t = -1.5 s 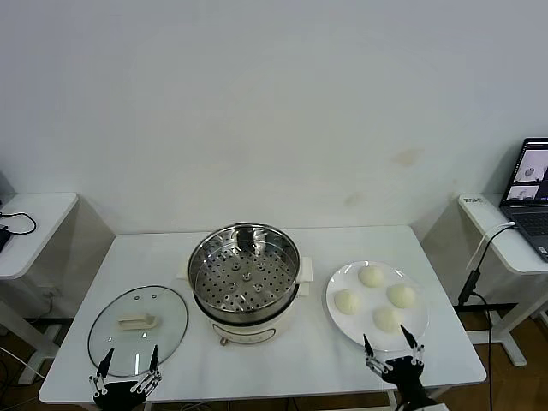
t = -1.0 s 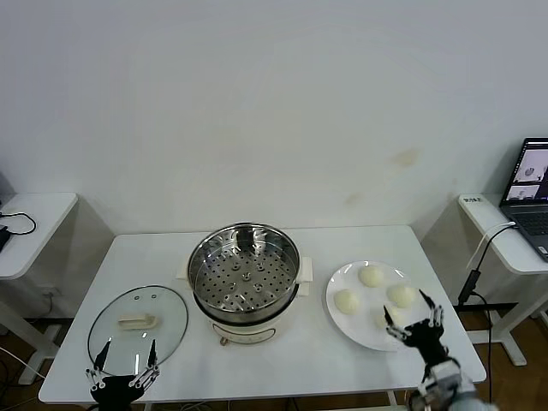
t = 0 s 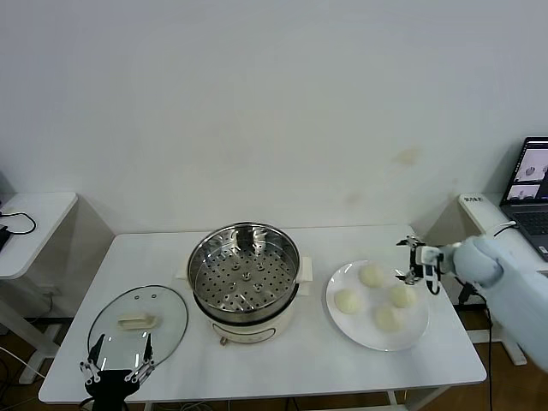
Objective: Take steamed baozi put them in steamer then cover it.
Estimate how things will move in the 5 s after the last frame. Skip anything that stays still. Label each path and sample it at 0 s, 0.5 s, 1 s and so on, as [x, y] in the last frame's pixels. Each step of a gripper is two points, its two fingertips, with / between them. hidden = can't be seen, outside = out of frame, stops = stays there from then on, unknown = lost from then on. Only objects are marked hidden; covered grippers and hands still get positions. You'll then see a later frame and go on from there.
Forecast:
white baozi: [371, 276] [371, 276] [371, 276] [371, 276] [375, 271] [367, 244] [316, 206] [252, 223] [244, 241] [243, 248] [242, 249]
robot's left gripper: [103, 336]/[149, 335] [94, 334]/[140, 333] [90, 333]/[137, 331] [87, 331]/[134, 329] [87, 330]/[134, 328] [92, 328]/[138, 327] [87, 327]/[134, 325] [77, 328]/[125, 326] [75, 327]/[124, 323] [72, 326]/[121, 323] [69, 323]/[118, 319]
robot's right gripper: [394, 251]/[394, 280] [382, 263]/[385, 290] [374, 263]/[377, 288] [371, 267]/[374, 287] [375, 264]/[378, 280] [358, 225]/[361, 243] [295, 200]/[301, 218] [245, 223]/[256, 239] [237, 238]/[252, 250] [233, 244]/[254, 255] [237, 227]/[263, 244]

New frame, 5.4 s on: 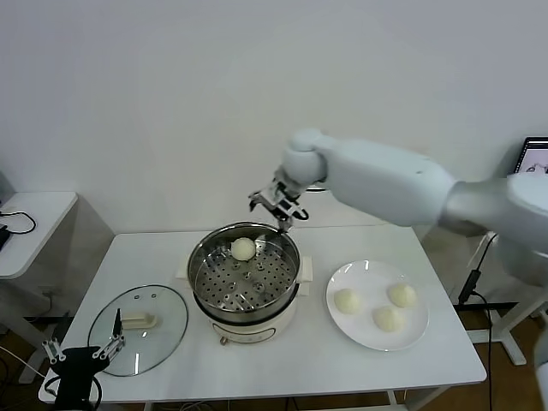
white baozi: [347, 301] [347, 301] [347, 301] [347, 301] [350, 295] [354, 285] [359, 275] [332, 241] [279, 234] [245, 247] [231, 258]
robot's left gripper: [68, 313]/[118, 310] [75, 307]/[124, 306] [72, 307]/[121, 306] [64, 308]/[113, 307] [63, 308]/[113, 306] [62, 308]/[112, 306] [65, 304]/[115, 303] [66, 301]/[116, 300] [60, 302]/[111, 301] [57, 303]/[107, 301] [53, 304]/[104, 302]
robot's right gripper: [268, 210]/[289, 236] [345, 236]/[358, 267] [361, 270]/[372, 300] [352, 282]/[361, 311] [346, 288]/[354, 315] [346, 292]/[351, 311] [359, 270]/[364, 289] [336, 221]/[340, 243] [272, 224]/[276, 247] [233, 252]/[236, 274] [220, 260]/[222, 282]

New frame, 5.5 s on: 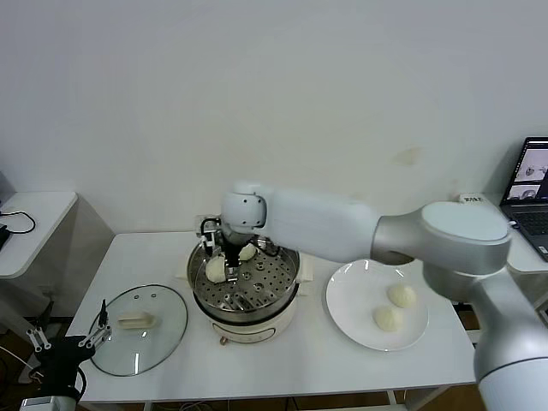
white baozi: [387, 319] [387, 319] [387, 319] [387, 319] [387, 319] [388, 317] [392, 313] [387, 285] [345, 241] [281, 239] [250, 271]
robot's left gripper: [52, 303]/[103, 301] [60, 299]/[111, 298] [76, 303]/[125, 304] [80, 307]/[129, 308] [74, 309]/[123, 310] [69, 309]/[119, 309] [70, 309]/[120, 309] [76, 305]/[125, 306] [71, 304]/[121, 304] [59, 308]/[110, 307] [49, 312]/[101, 310]
robot's right gripper: [228, 251]/[231, 282] [290, 237]/[299, 269] [370, 267]/[381, 300] [401, 297]/[412, 331] [399, 302]/[409, 333] [388, 304]/[396, 333] [389, 308]/[394, 330] [389, 276]/[394, 299] [350, 224]/[354, 248] [276, 227]/[286, 249] [244, 265]/[261, 283]

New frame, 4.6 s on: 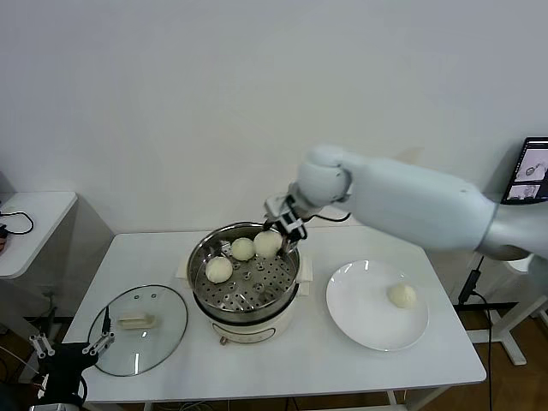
white baozi: [267, 244] [246, 278] [243, 294] stops
white baozi: [402, 295] [402, 295] [402, 295] [402, 295] [402, 295] [402, 295] [402, 295] [402, 295] [402, 294] [402, 292] [390, 273]
robot's left gripper: [56, 308]/[108, 307] [47, 312]/[100, 309] [46, 312]/[99, 309] [46, 310]/[98, 308] [50, 303]/[102, 302] [62, 297]/[112, 298] [66, 300]/[115, 302] [63, 300]/[113, 302] [61, 303]/[112, 304] [60, 303]/[110, 305] [62, 299]/[113, 301]
robot's right gripper: [265, 235]/[277, 257] [241, 270]/[259, 287] [236, 286]/[257, 300] [234, 276]/[262, 296] [277, 239]/[300, 266] [366, 241]/[379, 271] [407, 270]/[416, 300] [404, 279]/[411, 308] [399, 283]/[404, 309] [398, 287]/[402, 306] [392, 264]/[396, 284]

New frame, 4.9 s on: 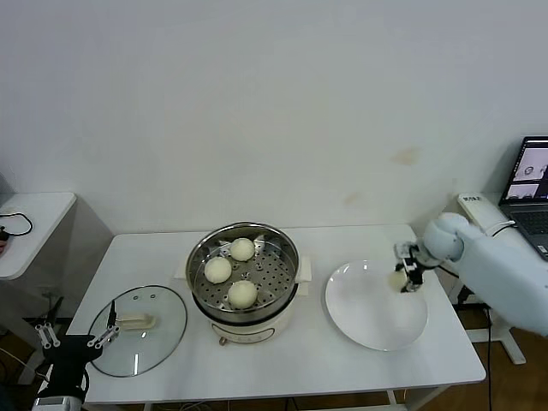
white baozi: [401, 281] [345, 243] [292, 231] [263, 255] [265, 266] stops
robot's left gripper: [61, 300]/[112, 302] [62, 296]/[112, 299] [56, 296]/[108, 298] [50, 296]/[102, 297] [47, 297]/[99, 297] [48, 295]/[100, 295] [58, 297]/[108, 298] [69, 303]/[117, 307] [77, 305]/[109, 323] [105, 310]/[114, 332] [128, 301]/[131, 323]
robot's right gripper: [397, 273]/[402, 293] [353, 222]/[357, 243] [286, 220]/[290, 243] [262, 246]/[265, 268] [263, 254]/[266, 278] [262, 237]/[265, 268] [270, 207]/[261, 240] [314, 190]/[286, 212] [406, 244]/[371, 250] [446, 292]/[409, 292] [454, 311]/[417, 309]

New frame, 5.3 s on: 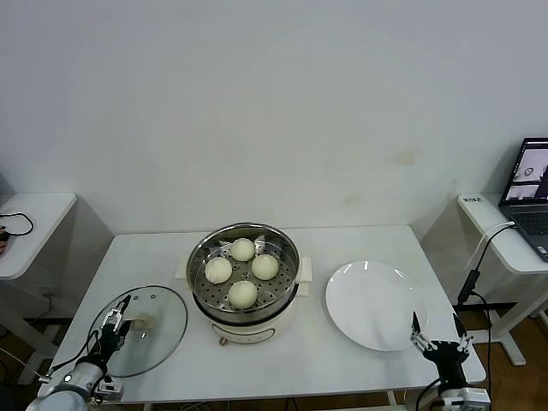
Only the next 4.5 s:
glass lid with cream handle: [138, 331] [138, 331] [137, 330] [136, 330] [131, 327] [115, 312] [104, 281] [160, 266] [211, 260] [237, 263]
robot's left gripper: [128, 296]/[130, 318] [126, 289]/[129, 311] [126, 289]/[131, 309] [130, 299]/[132, 306] [128, 298]/[129, 300] [103, 286]/[104, 288] [88, 248]/[89, 250] [144, 231]/[145, 233] [200, 224]/[201, 226] [232, 226]/[232, 228]
robot's right gripper: [453, 314]/[416, 312] [446, 318]/[409, 316] [440, 319]/[404, 317] [435, 319]/[399, 318] [436, 318]/[399, 318] [435, 314]/[397, 315] [431, 314]/[394, 316] [425, 315]/[388, 318] [414, 316]/[378, 321] [410, 317]/[375, 323]

